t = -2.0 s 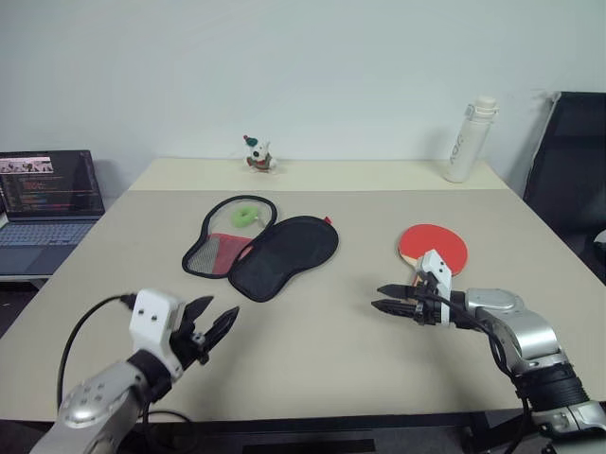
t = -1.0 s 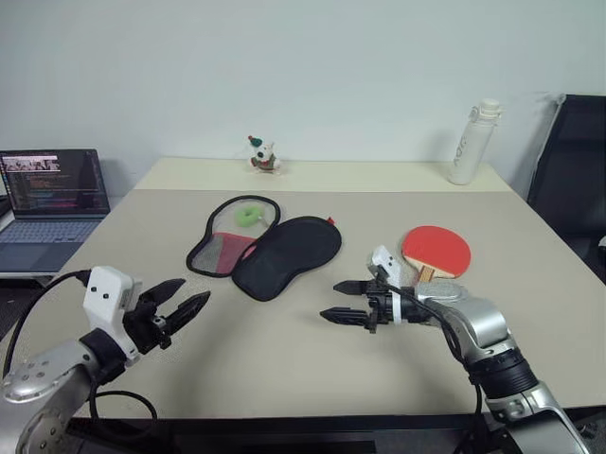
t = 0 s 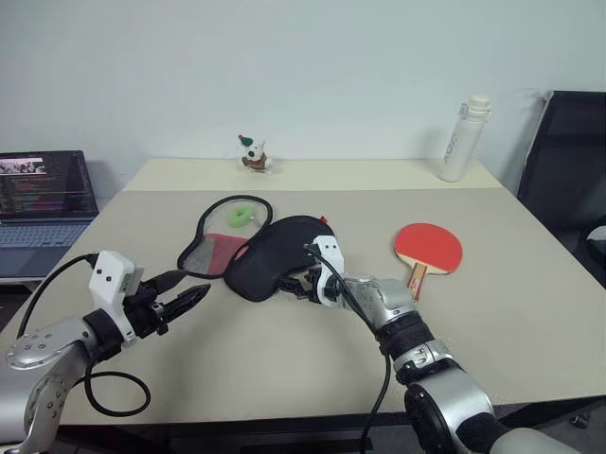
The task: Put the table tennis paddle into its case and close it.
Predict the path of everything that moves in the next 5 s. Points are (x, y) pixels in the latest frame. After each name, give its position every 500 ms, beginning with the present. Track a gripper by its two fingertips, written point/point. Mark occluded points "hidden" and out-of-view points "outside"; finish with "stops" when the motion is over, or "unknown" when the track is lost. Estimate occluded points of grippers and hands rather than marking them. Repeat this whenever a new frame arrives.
red and black paddle case: (259, 248) (254, 247) (254, 246) (253, 259) (281, 260) (299, 260) (307, 262) (312, 261) stops
green ring zipper pull: (240, 217) (240, 217) (240, 217) (246, 219) (248, 223) (260, 228) (268, 230) stops
left gripper: (187, 271)/(211, 285) (187, 272)/(209, 286) (192, 270)/(214, 284) (208, 274)/(230, 290) (236, 272)/(254, 290) (242, 270)/(260, 287) (247, 270)/(265, 288) (248, 269)/(266, 287) (249, 269)/(267, 286) (259, 262)/(274, 280) (259, 262)/(275, 281)
right gripper: (299, 272)/(275, 283) (292, 260)/(279, 265) (291, 259)/(287, 265) (277, 286)/(274, 290) (335, 265)/(333, 270) (364, 256)/(363, 261) (372, 264)/(371, 268) (380, 257)/(379, 262) (409, 245)/(392, 252) (418, 267)/(398, 272) (419, 270)/(408, 273)

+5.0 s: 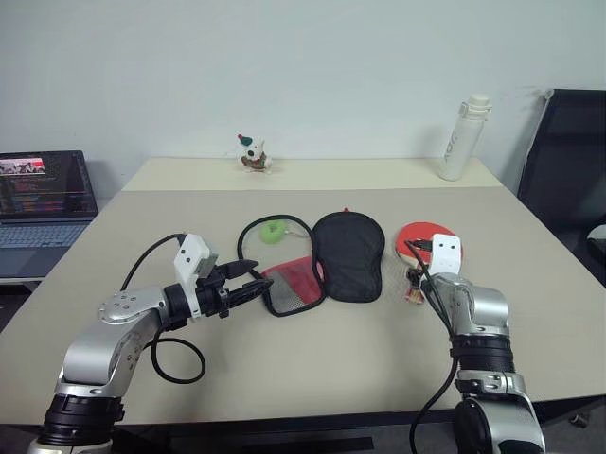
red table tennis paddle: (429, 253) (429, 248) (429, 248) (397, 215) (360, 234) (347, 238) (336, 238) (341, 240) (342, 245) stops
left gripper: (259, 262)/(275, 281) (258, 264)/(273, 282) (259, 263)/(275, 281) (257, 267)/(272, 286) (256, 267)/(271, 285) (255, 267)/(270, 286) (255, 268)/(270, 286) (254, 269)/(270, 286) (247, 270)/(261, 285) (225, 272)/(225, 276) (250, 280)/(251, 284)
right gripper: (419, 270)/(408, 273) (435, 266)/(425, 269) (437, 265)/(427, 268) (402, 238)/(393, 240) (368, 257)/(358, 260) (354, 261)/(345, 264) (345, 262)/(334, 266) (347, 264)/(336, 268) (346, 258)/(317, 265) (341, 250)/(320, 272) (347, 248)/(327, 269)

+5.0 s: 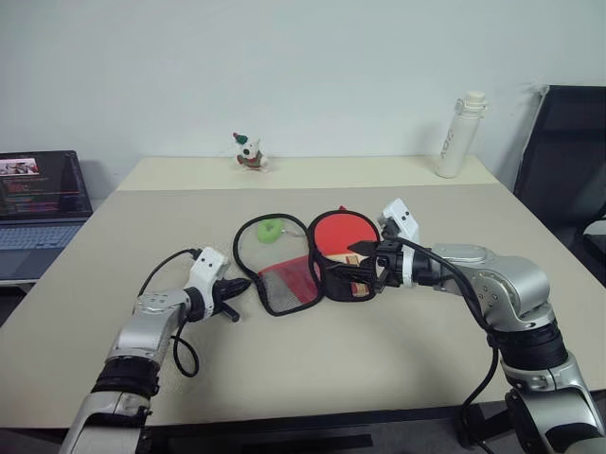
red table tennis paddle: (347, 246) (347, 246) (342, 245) (341, 245) (341, 245) (334, 245) (326, 246) (315, 251) (309, 297) (326, 320) (326, 320)
red and black paddle case: (308, 260) (322, 250) (335, 253) (339, 253) (342, 253) (334, 253) (327, 253) (315, 258) (309, 307) (326, 335) (326, 335)
green ring zipper pull: (269, 231) (269, 231) hidden (266, 231) (269, 231) (261, 233) (254, 234) (248, 236) (264, 250) (273, 269) (273, 269)
left gripper: (250, 280)/(251, 284) (287, 243)/(289, 247) (310, 230)/(312, 233) (286, 239)/(287, 242) (260, 249)/(261, 253) (253, 261)/(255, 264) (247, 273)/(248, 276) (241, 300)/(242, 304) (250, 339)/(252, 342) (251, 347)/(253, 352) (250, 346)/(252, 350)
right gripper: (347, 248)/(327, 269) (371, 242)/(349, 263) (387, 244)/(364, 259) (382, 246)/(360, 258) (377, 250)/(355, 261) (362, 256)/(346, 264) (346, 261)/(337, 268) (324, 270)/(320, 275) (319, 321)/(316, 326) (338, 350)/(336, 357) (340, 350)/(338, 357)

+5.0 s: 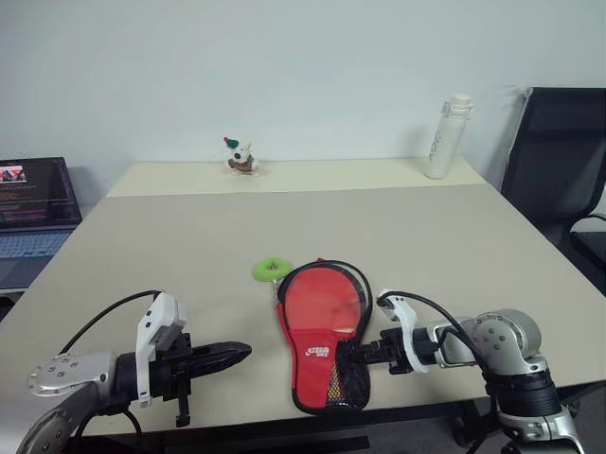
green ring zipper pull: (273, 269) (273, 269) (274, 268) (276, 268) (276, 268) (280, 268) (285, 257) (299, 252) (323, 247) (349, 248) (355, 253)
left gripper: (250, 346)/(252, 350) (241, 316)/(243, 319) (238, 284)/(247, 290) (240, 255)/(264, 266) (251, 261)/(276, 271) (268, 269)/(276, 273) (276, 258)/(279, 260) (291, 251)/(294, 253) (316, 244)/(319, 247) (343, 243)/(346, 246) (349, 245)/(361, 252)
right gripper: (340, 350)/(338, 357) (349, 320)/(335, 336) (327, 296)/(307, 319) (310, 295)/(289, 321) (310, 290)/(288, 316) (309, 288)/(287, 313) (315, 285)/(294, 308) (315, 291)/(293, 318) (312, 300)/(290, 331) (313, 304)/(292, 337) (310, 305)/(288, 337)

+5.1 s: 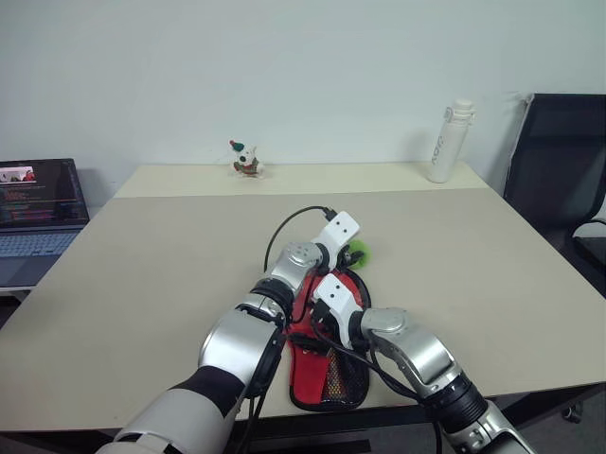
red table tennis paddle: (326, 320) (326, 320) (326, 320) (326, 320) (326, 320) (326, 320) (327, 320) (332, 321) (338, 322) (342, 324) (347, 328)
red and black paddle case: (327, 337) (326, 335) (326, 335) (326, 335) (327, 335) (323, 337) (326, 336) (331, 336) (337, 336) (342, 338) (347, 342)
green ring zipper pull: (355, 254) (348, 253) (347, 253) (346, 252) (345, 251) (335, 253) (339, 251) (365, 240) (402, 293) (419, 353) (422, 429)
left gripper: (349, 245)/(364, 253) (331, 249)/(346, 262) (322, 257)/(336, 274) (320, 274)/(333, 295) (318, 283)/(332, 303) (318, 282)/(332, 302) (322, 281)/(337, 301) (333, 279)/(348, 300) (342, 279)/(356, 298) (353, 277)/(368, 297) (354, 274)/(369, 295)
right gripper: (309, 305)/(287, 337) (327, 282)/(307, 312) (350, 255)/(333, 282) (368, 227)/(348, 244) (346, 239)/(332, 248) (342, 252)/(335, 258) (349, 252)/(343, 257) (374, 242)/(368, 249) (413, 294)/(409, 302) (428, 352)/(423, 360) (431, 430)/(429, 443)

